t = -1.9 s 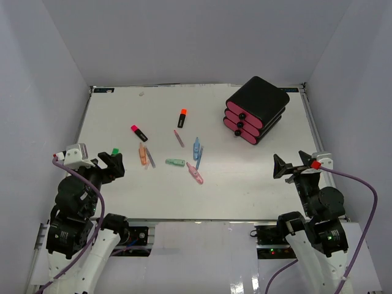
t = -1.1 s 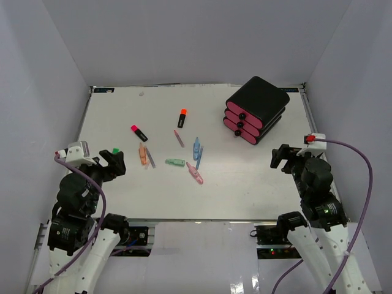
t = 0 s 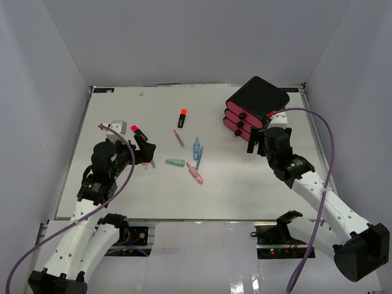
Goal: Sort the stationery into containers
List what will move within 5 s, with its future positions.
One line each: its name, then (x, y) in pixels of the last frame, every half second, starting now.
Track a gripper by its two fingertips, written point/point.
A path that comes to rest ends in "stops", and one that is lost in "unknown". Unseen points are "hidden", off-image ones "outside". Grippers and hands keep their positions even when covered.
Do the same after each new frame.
pink drawer with black knob: (247, 124) (247, 124) (247, 124) (247, 124) (247, 124) (247, 124) (247, 124) (246, 125) (240, 132) (235, 137) (235, 137)
robot's left gripper: (136, 145)/(155, 145) (183, 132)/(199, 137) (212, 131)/(227, 138) (226, 131)/(237, 139) (233, 128)/(242, 135) (235, 128)/(243, 134) (238, 129)/(242, 132) (237, 130)/(241, 133) (228, 139)/(232, 142) (219, 143)/(230, 151) (214, 129)/(230, 137)
robot's right gripper: (251, 141)/(273, 141) (252, 106)/(274, 105) (246, 102)/(267, 100) (247, 101)/(268, 98) (245, 102)/(266, 99) (243, 103)/(263, 100) (242, 105)/(261, 102) (241, 107)/(260, 104) (241, 107)/(260, 104) (241, 108)/(260, 105) (246, 105)/(267, 100)

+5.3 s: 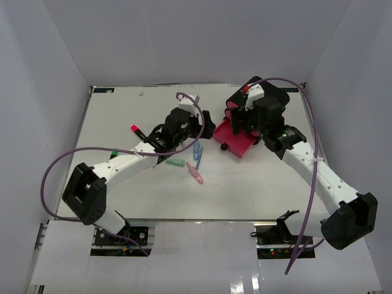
pastel green highlighter: (175, 162) (175, 162) (175, 162) hidden hidden (174, 165) hidden hidden hidden (228, 140) (228, 140)
robot's left gripper: (195, 122)/(214, 125) (134, 124)/(154, 121) (129, 143)/(149, 139) (121, 140)/(141, 134) (120, 141)/(141, 135) (122, 140)/(142, 134) (123, 140)/(143, 135) stops
robot's right gripper: (231, 122)/(251, 115) (199, 165)/(217, 154) (183, 171)/(196, 156) (170, 171)/(176, 156) (170, 170)/(173, 162) (173, 165)/(174, 161) (209, 137)/(213, 134) (224, 134)/(231, 127) (204, 151)/(215, 140) (198, 181)/(210, 170) (197, 184)/(207, 175)

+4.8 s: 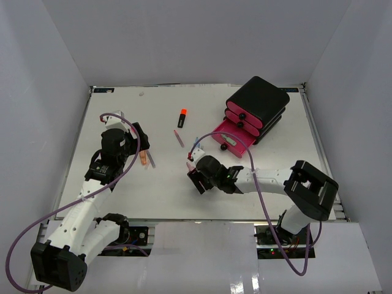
pastel pink highlighter: (195, 173) (195, 173) (194, 173) (191, 168) (188, 149) stops
robot's left gripper: (126, 141)/(145, 136) (126, 141)/(145, 136) (126, 141)/(146, 136) (132, 142)/(151, 137) (149, 146)/(164, 143) (160, 152)/(171, 149) (167, 138)/(176, 135) (176, 137)/(185, 133) (178, 134)/(187, 131) (180, 134)/(189, 132) (178, 134)/(186, 132)
robot's right gripper: (196, 184)/(207, 175) (197, 183)/(205, 176) (199, 182)/(202, 179) (197, 177)/(200, 175) (194, 161)/(197, 158) stops

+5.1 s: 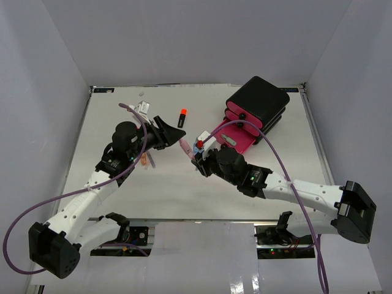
pastel pink highlighter: (186, 148) (186, 148) (186, 148) (186, 147) (183, 143) (181, 138) (183, 136) (184, 139) (186, 142) (187, 143) (188, 148)
robot's left gripper: (178, 134)/(185, 132) (177, 136)/(183, 133) (181, 137)/(185, 135) (182, 137)/(184, 136) (181, 136)/(183, 135) (182, 128)/(184, 129) (185, 125)/(187, 127) (188, 130)/(189, 132) (189, 132)/(190, 134) (189, 132)/(190, 134) (190, 136)/(191, 138)
robot's right gripper: (192, 160)/(195, 157) (192, 160)/(195, 157) (191, 160)/(195, 157) (191, 160)/(195, 157) (189, 164)/(197, 157) (193, 166)/(203, 150) (195, 167)/(199, 146) (190, 160)/(191, 141) (187, 157)/(187, 145) (187, 156)/(187, 148) (188, 154)/(188, 151)

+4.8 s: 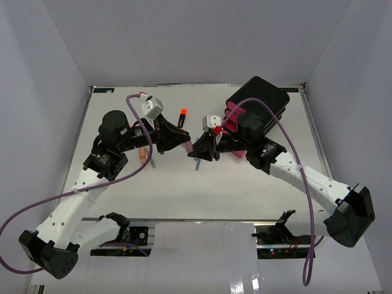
pastel pink highlighter: (187, 145) (190, 152) (194, 158) (194, 157) (195, 157) (195, 157) (194, 157) (192, 155) (189, 153) stops
robot's left gripper: (190, 135)/(191, 136) (191, 141)/(192, 143) (190, 142)/(194, 147) (188, 139)/(194, 144) (190, 142)/(195, 147) (188, 144)/(193, 147) (175, 132)/(185, 140) (172, 139)/(182, 159) (179, 143)/(186, 163) (185, 141)/(190, 157) (187, 143)/(191, 154)
robot's right gripper: (187, 154)/(187, 150) (191, 159)/(191, 157) (195, 167)/(195, 164) (195, 168)/(196, 165) (196, 167)/(196, 165) (196, 167)/(196, 165) (196, 168)/(196, 165) (194, 166)/(194, 163) (191, 163)/(191, 160) stops

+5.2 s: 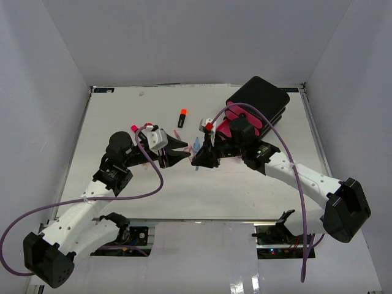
pastel pink highlighter: (189, 153) (191, 154) (192, 156) (192, 156) (192, 159) (192, 161) (193, 162) (193, 163) (194, 162) (195, 161) (196, 160)
robot's left gripper: (188, 144)/(191, 153) (189, 145)/(190, 149) (192, 146)/(193, 149) (193, 149)/(194, 152) (190, 141)/(194, 153) (187, 140)/(192, 154) (188, 147)/(191, 158) (190, 151)/(193, 160) (193, 156)/(194, 160) (194, 156)/(194, 159) (196, 156)/(196, 159)
robot's right gripper: (191, 163)/(191, 161) (192, 165)/(192, 163) (193, 166)/(194, 164) (193, 166)/(194, 164) (194, 168)/(194, 165) (195, 171)/(195, 168) (196, 171)/(196, 169) (195, 171)/(195, 168) (195, 170)/(195, 168) (195, 168)/(195, 166) (197, 167)/(197, 165)

